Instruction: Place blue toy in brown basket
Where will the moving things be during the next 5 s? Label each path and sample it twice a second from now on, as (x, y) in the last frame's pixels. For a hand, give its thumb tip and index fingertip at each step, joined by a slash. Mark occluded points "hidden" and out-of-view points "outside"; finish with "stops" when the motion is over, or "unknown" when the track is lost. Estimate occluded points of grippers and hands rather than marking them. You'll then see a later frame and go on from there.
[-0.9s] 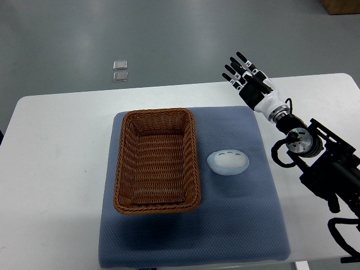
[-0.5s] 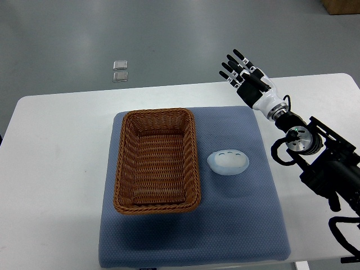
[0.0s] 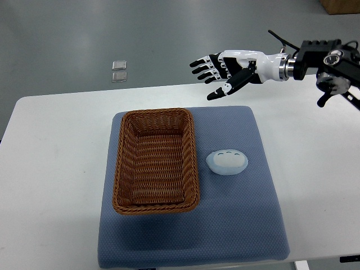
pale blue oval plush toy: (228, 162) (228, 162) (228, 162) (228, 162) (227, 164) (223, 148) (190, 125) (150, 143) (151, 156) stops
black and white five-fingered robot hand: (209, 98)/(191, 65) (226, 131)/(200, 103) (237, 157)/(208, 132) (238, 169)/(213, 144) (236, 174)/(216, 152) (228, 155)/(216, 135) (195, 130)/(184, 111) (153, 149)/(142, 130) (155, 164)/(140, 143) (151, 163)/(128, 138) (157, 105)/(137, 74)

